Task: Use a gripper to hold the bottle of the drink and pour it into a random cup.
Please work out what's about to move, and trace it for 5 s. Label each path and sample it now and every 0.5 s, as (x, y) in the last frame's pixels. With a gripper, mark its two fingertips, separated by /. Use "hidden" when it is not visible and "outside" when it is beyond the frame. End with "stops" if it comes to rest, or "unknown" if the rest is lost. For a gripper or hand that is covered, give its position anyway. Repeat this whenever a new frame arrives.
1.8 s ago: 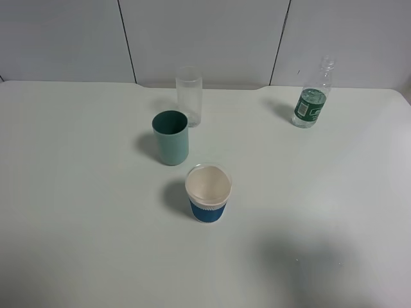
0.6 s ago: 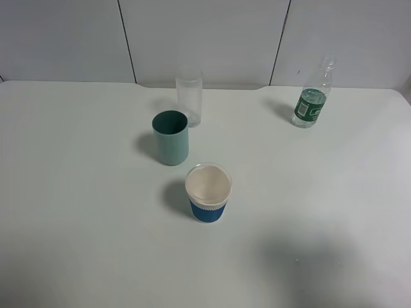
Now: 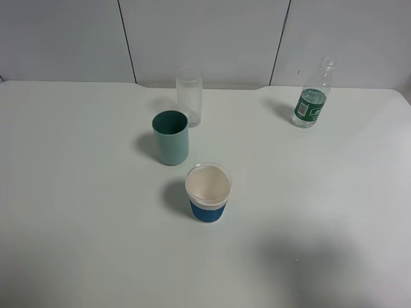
black robot gripper: outside outside outside outside outside outside (361, 120)/(363, 113) (348, 126)/(350, 119) (325, 135)/(328, 128) (309, 141)/(312, 135) (308, 133)/(313, 128)

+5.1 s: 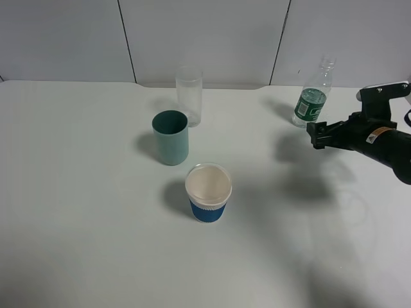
clear plastic bottle with green label: (313, 96) (313, 96) (313, 96) (313, 96) (312, 95) (310, 95) (310, 95) (317, 89) (317, 82) (297, 78) (281, 65)
black robot gripper: (307, 130)/(313, 126) (304, 131)/(315, 129) (299, 111)/(317, 108) (293, 104)/(319, 99) (287, 108)/(320, 100) (289, 104)/(318, 96) (293, 101)/(318, 96) (300, 95)/(324, 89) (299, 90)/(323, 83) (280, 87)/(304, 78) (266, 75)/(291, 67)

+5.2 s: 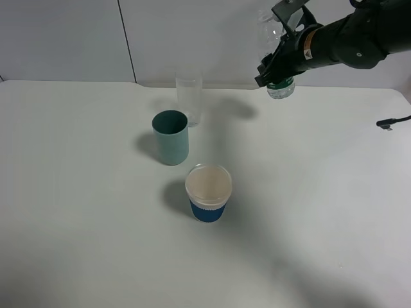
clear plastic bottle with green label: (275, 59) (273, 59) (253, 63) (243, 64) hidden hidden hidden hidden hidden hidden hidden
black robot gripper: (261, 69)/(287, 61) (257, 67)/(285, 60) (239, 71)/(265, 62) (227, 70)/(253, 60) (223, 68)/(248, 56) (223, 71)/(245, 54) (223, 77)/(241, 55) (223, 78)/(239, 54) (224, 76)/(237, 51) (227, 74)/(236, 48) (230, 72)/(236, 45)

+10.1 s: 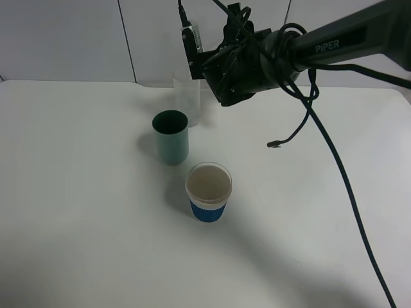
black robot gripper: (235, 69)/(231, 42) (235, 69)/(231, 42) (235, 69)/(231, 42) (235, 69)/(231, 42) (235, 69)/(231, 42) (235, 69)/(231, 42) (235, 69)/(231, 42) (235, 69)/(231, 42) (236, 63)/(231, 36) (237, 61)/(231, 34) (240, 60)/(231, 34)

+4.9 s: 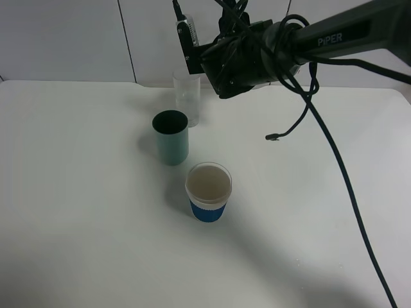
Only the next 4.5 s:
black robot gripper: (240, 60)/(231, 34) (241, 60)/(231, 34) (242, 59)/(231, 34) (243, 58)/(231, 34) (244, 58)/(231, 34) (244, 58)/(231, 34) (245, 57)/(231, 34) (242, 56)/(234, 35) (234, 56)/(241, 36) (227, 52)/(249, 36)

